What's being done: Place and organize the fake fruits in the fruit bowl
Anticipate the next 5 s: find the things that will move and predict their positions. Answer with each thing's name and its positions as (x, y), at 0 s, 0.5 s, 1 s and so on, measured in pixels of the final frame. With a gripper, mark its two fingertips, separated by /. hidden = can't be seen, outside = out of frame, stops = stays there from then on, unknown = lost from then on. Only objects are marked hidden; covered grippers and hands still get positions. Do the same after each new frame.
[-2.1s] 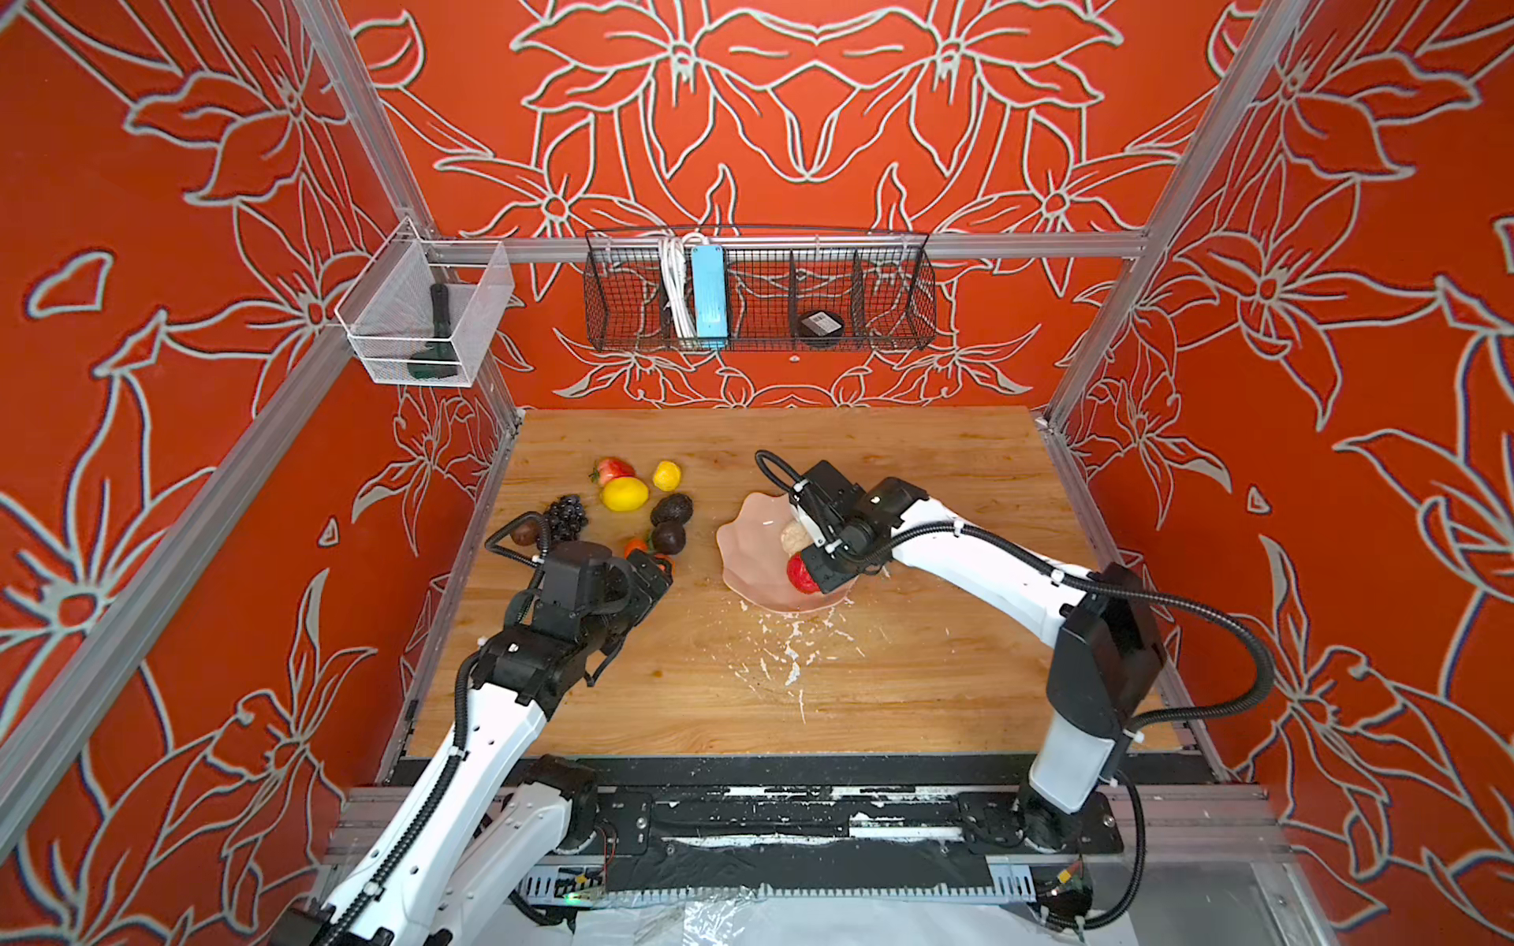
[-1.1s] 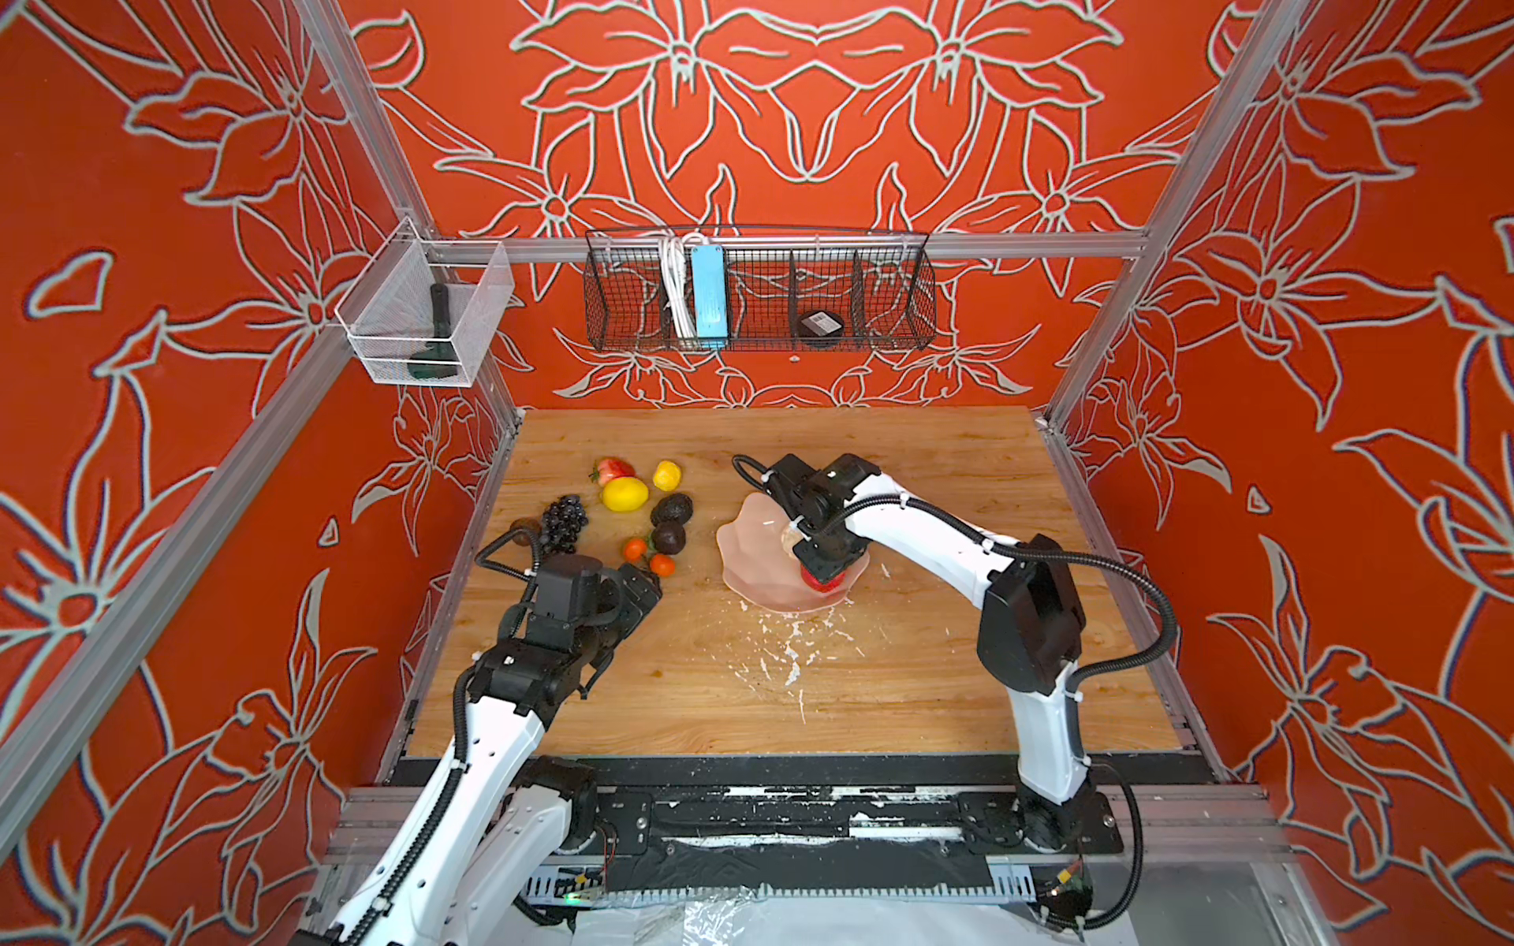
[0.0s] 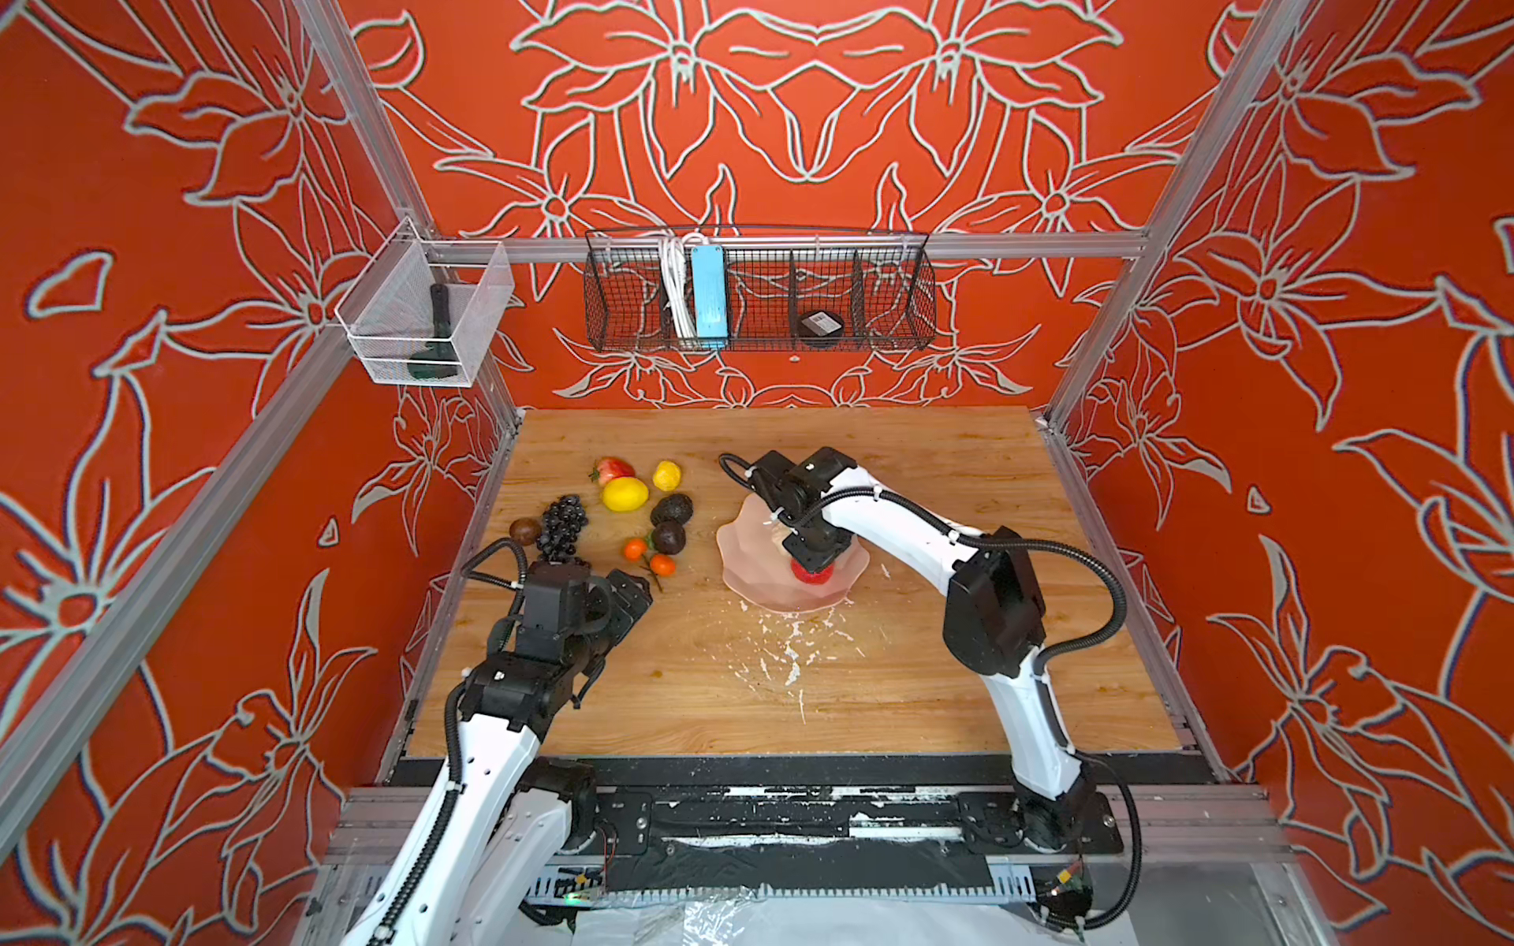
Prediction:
red apple: (811, 565) (778, 565) (776, 567) (778, 568) (776, 568) (776, 566) (776, 565) (784, 563) (784, 555) stops
left gripper: (648, 596)/(622, 575) (650, 596)/(624, 575) (657, 590)/(633, 568) (660, 589)/(636, 568) (658, 591)/(634, 570) (659, 594)/(635, 573) (665, 593)/(641, 572) (699, 553)/(679, 530) (747, 542)/(726, 518) (763, 542)/(742, 516) (764, 542)/(743, 516)
right gripper: (790, 551)/(826, 570) (786, 547)/(817, 570) (771, 544)/(795, 572) (755, 560)/(799, 566) (748, 563)/(802, 570) (746, 567)/(799, 577) (751, 575)/(799, 585) (772, 551)/(779, 579) (778, 540)/(772, 569) stops

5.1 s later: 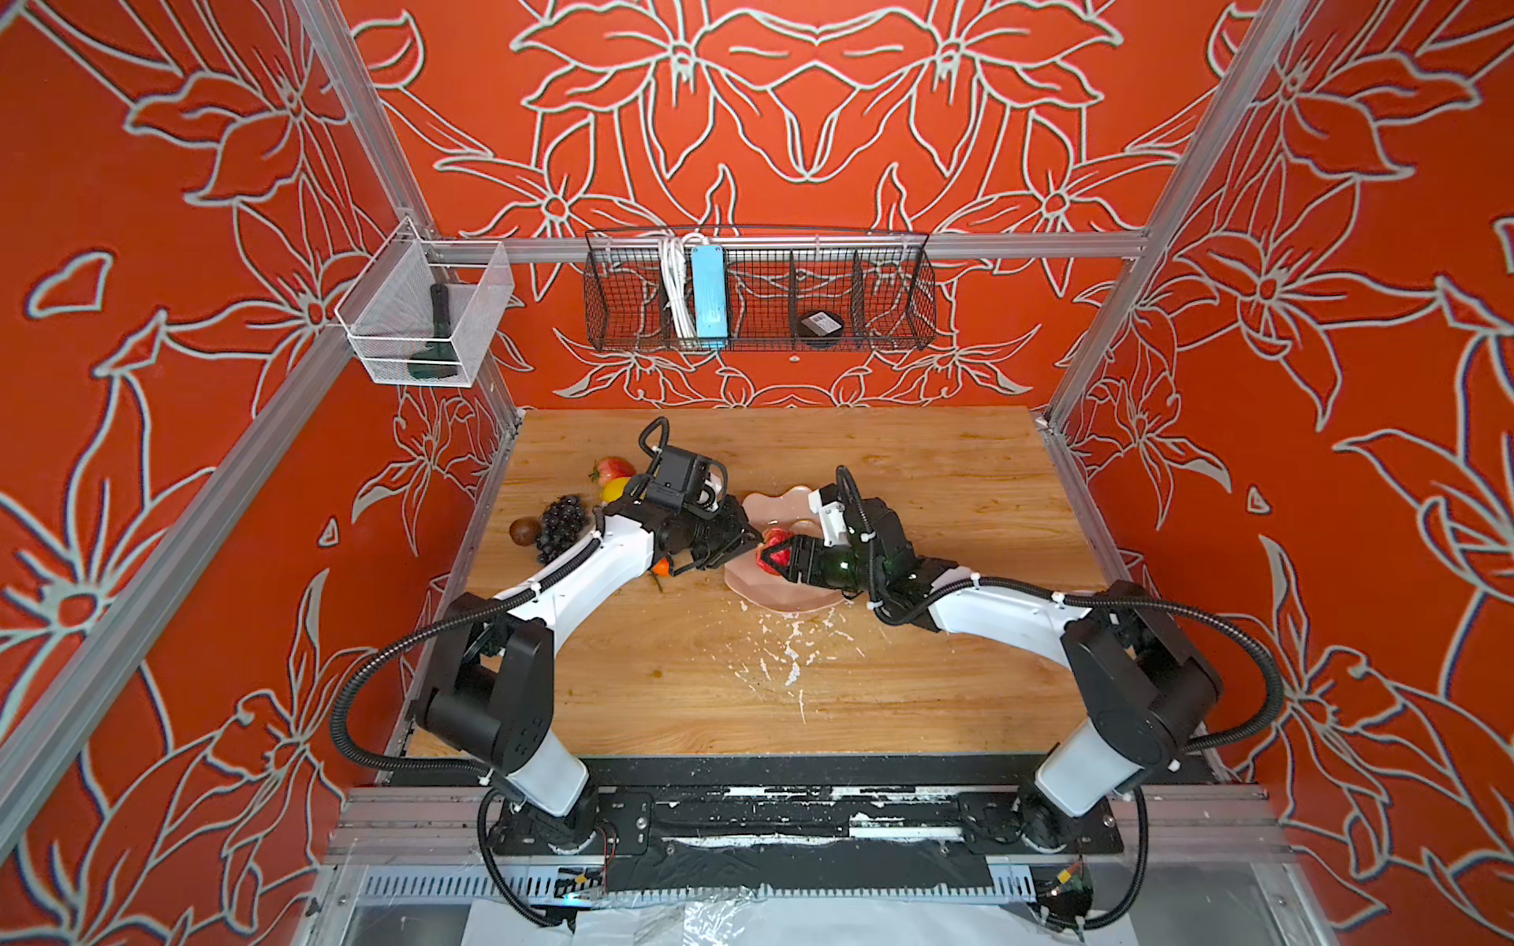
left gripper: (764, 542)/(743, 516) (764, 539)/(745, 513) (765, 538)/(774, 518) (757, 564)/(793, 552) (760, 568)/(798, 556) (766, 561)/(803, 551) (790, 522)/(828, 520) (792, 535)/(830, 531) (794, 542)/(832, 538) stops
right gripper: (774, 539)/(769, 568) (771, 541)/(769, 570) (805, 552)/(813, 585) (838, 559)/(852, 592) (845, 563)/(856, 598) stops

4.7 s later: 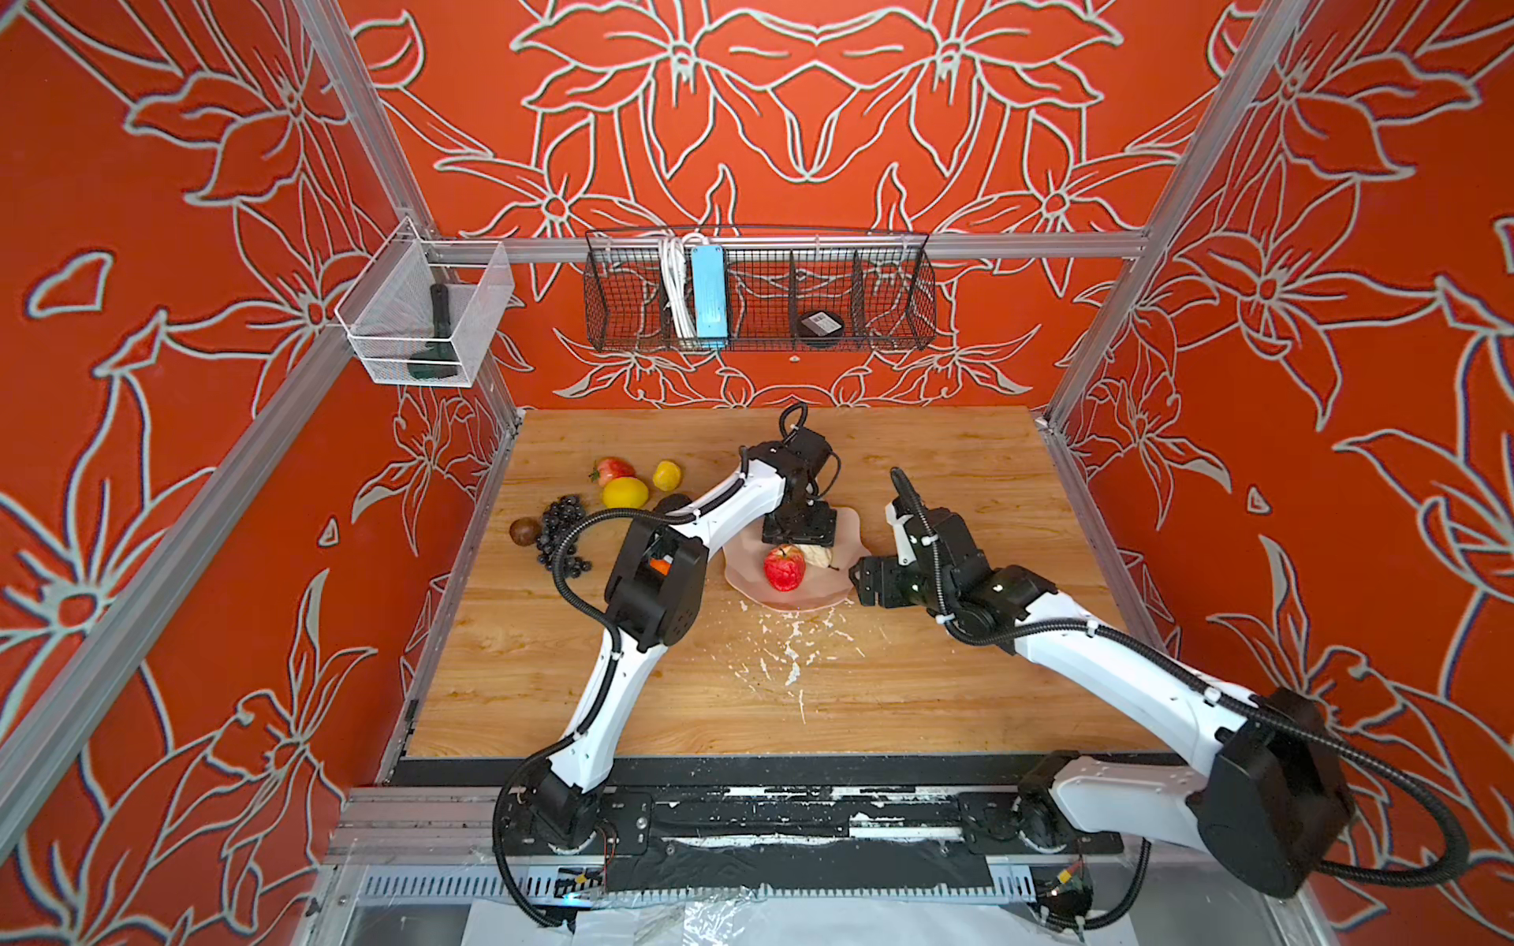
cream pear: (809, 549) (807, 549) (796, 524) (798, 519) (801, 530) (803, 534) (808, 535) (823, 539) (829, 546) (823, 544) (812, 534)
left gripper: (792, 546)/(830, 544) (790, 546)/(826, 544) (778, 528)/(808, 513) (777, 526)/(809, 506) (777, 537)/(811, 512) (773, 543)/(813, 514) (767, 543)/(814, 510) (759, 543)/(802, 512) (756, 550)/(784, 531) (752, 563)/(776, 544) (752, 563)/(776, 544)
right gripper: (849, 565)/(861, 601) (849, 565)/(861, 601) (841, 560)/(854, 591) (830, 542)/(848, 567) (828, 537)/(847, 561) (829, 535)/(848, 558) (833, 531)/(851, 555) (845, 526)/(858, 549) (845, 522)/(852, 540) (833, 515)/(840, 531) (822, 500)/(831, 514)

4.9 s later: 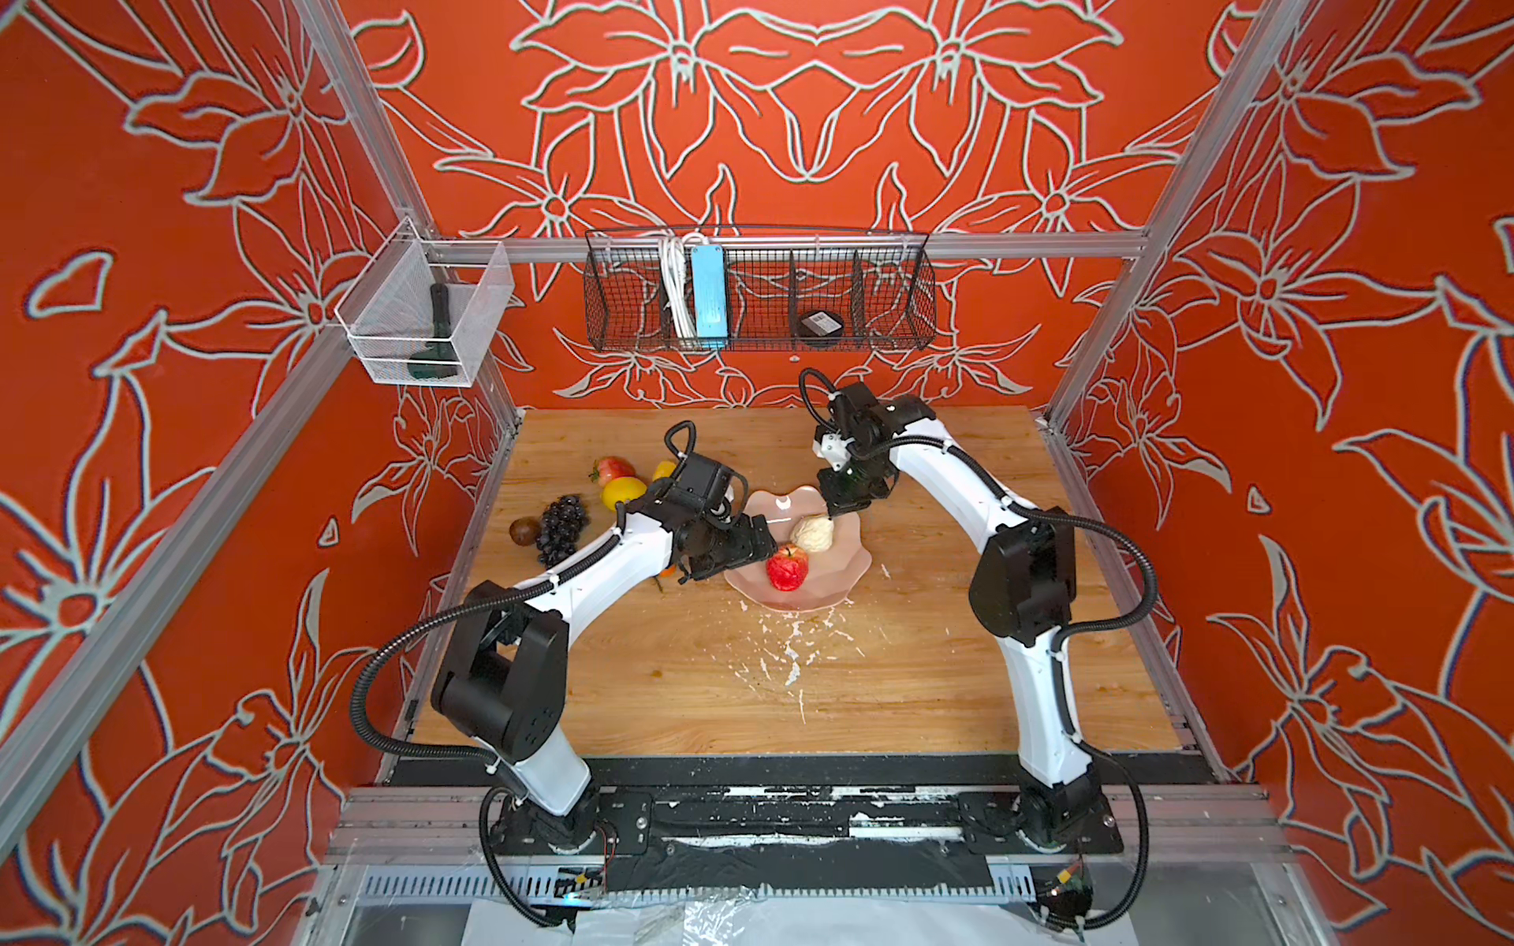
left gripper: (752, 563)/(776, 544) (752, 563)/(776, 544) (752, 563)/(776, 544) (751, 563)/(775, 544) (733, 554)/(758, 534) (662, 508)/(692, 483) (625, 499)/(658, 474) (614, 499)/(654, 465) (606, 507)/(652, 466) (606, 515)/(650, 478) (607, 514)/(643, 479)
right gripper: (823, 501)/(833, 516) (816, 494)/(826, 508) (810, 490)/(820, 505) (804, 491)/(820, 499) (801, 494)/(830, 495) (833, 492)/(854, 512) (849, 540)/(872, 567) (855, 563)/(880, 591) (853, 563)/(880, 591) (851, 563)/(879, 591) (835, 566)/(863, 595)

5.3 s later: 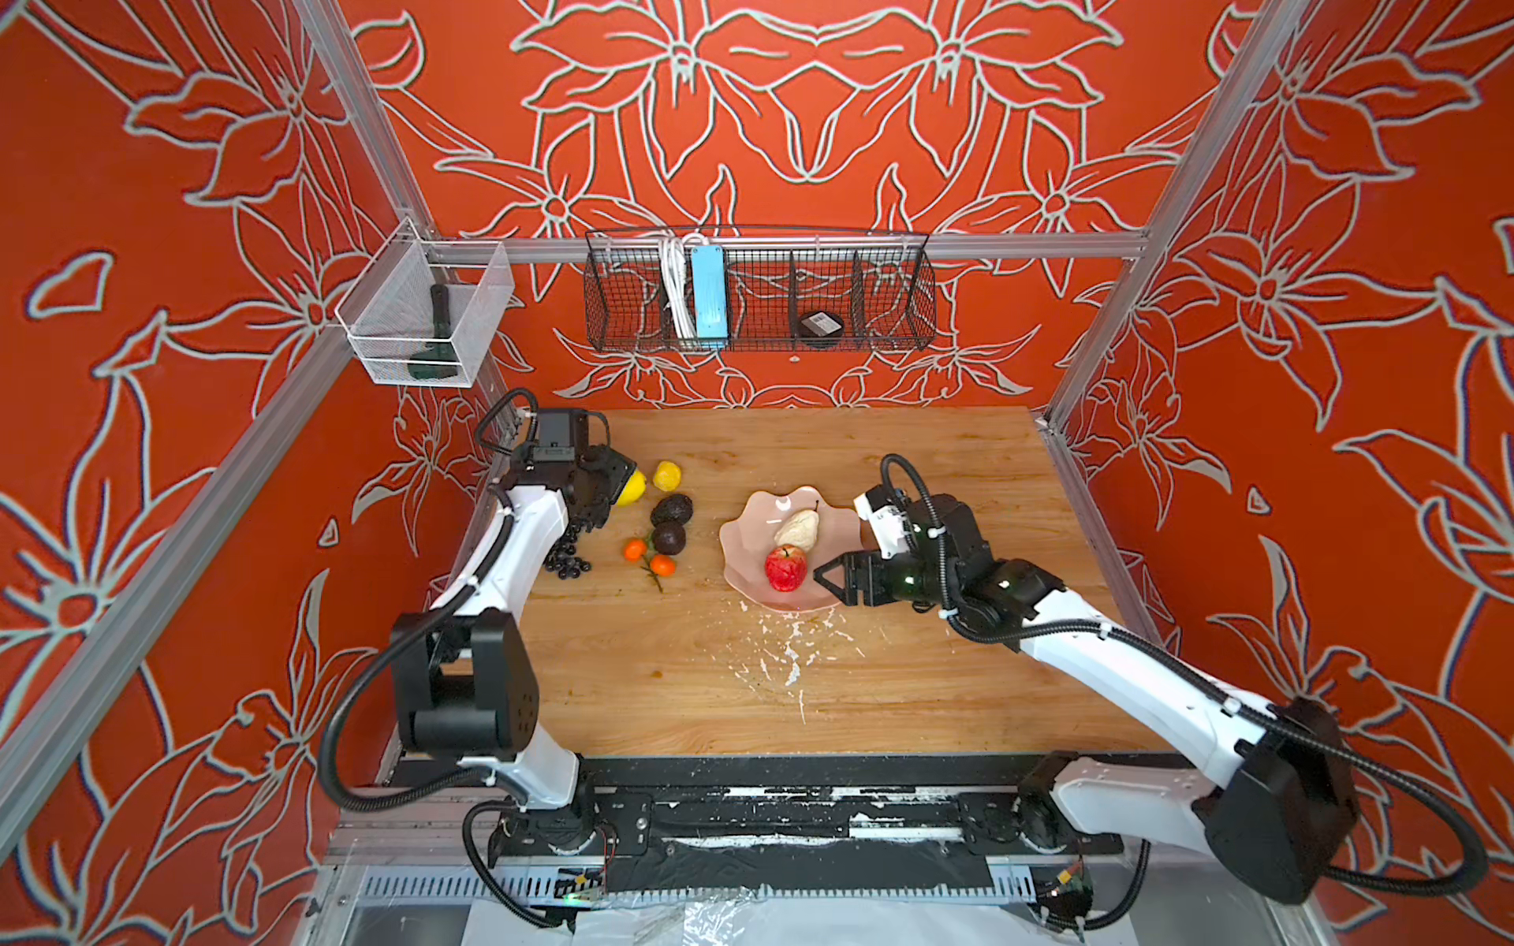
large yellow lemon: (625, 487) (703, 533) (738, 551) (748, 555) (773, 547) (825, 544) stops
left gripper: (608, 504)/(634, 471) (689, 555)/(705, 512) (724, 575)/(736, 530) (734, 581)/(746, 534) (719, 577)/(744, 519) (672, 566)/(694, 515) (656, 572)/(675, 527) stops
right gripper: (814, 570)/(842, 601) (759, 572)/(789, 607) (738, 565)/(769, 602) (736, 561)/(766, 595) (762, 552)/(790, 585) (817, 536)/(832, 567) (823, 543)/(835, 572) (819, 543)/(831, 571) (817, 538)/(829, 568) stops

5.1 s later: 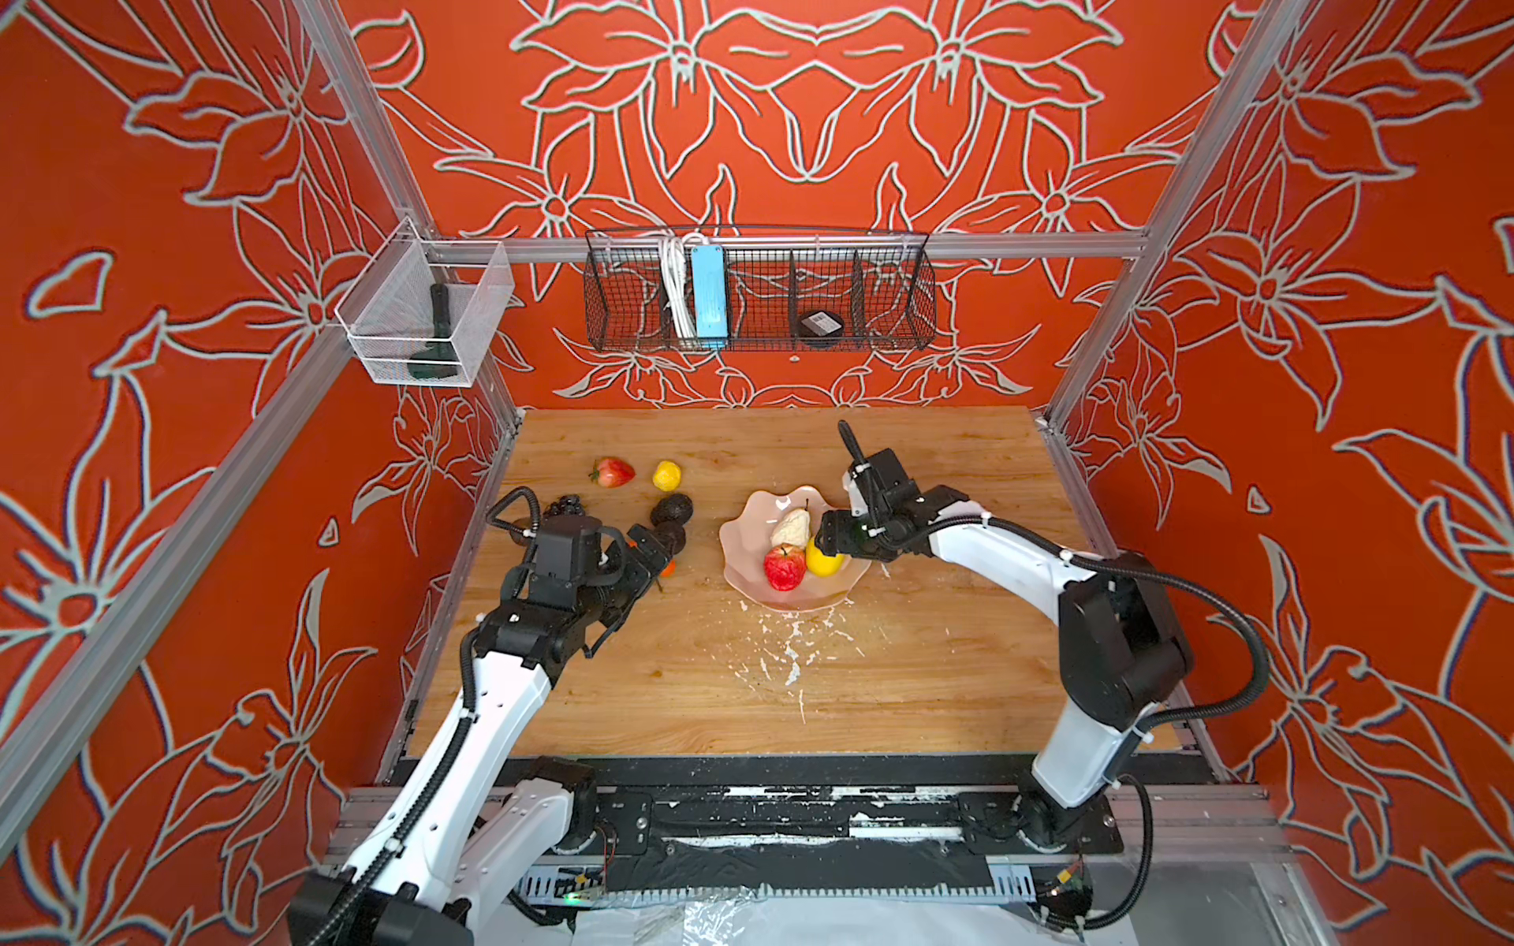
red strawberry: (613, 473) hidden hidden (613, 473) (614, 473) (616, 473) (617, 473) (615, 475) (621, 480) (670, 477) (769, 504)
left gripper: (653, 577)/(669, 534) (669, 513)/(691, 482) (631, 503)/(655, 476) (609, 491)/(640, 460) (605, 486)/(639, 451) (604, 488)/(640, 450) (603, 490)/(641, 449) (603, 492)/(637, 457) (610, 496)/(642, 466) (662, 491)/(687, 469) (766, 525)/(785, 508)
right gripper: (818, 527)/(830, 558) (840, 546)/(859, 575) (850, 575)/(874, 607) (855, 594)/(883, 627) (855, 599)/(884, 632) (853, 600)/(882, 633) (852, 601)/(880, 634) (852, 601)/(880, 634) (854, 596)/(881, 630) (863, 576)/(889, 609) (871, 561)/(897, 594)

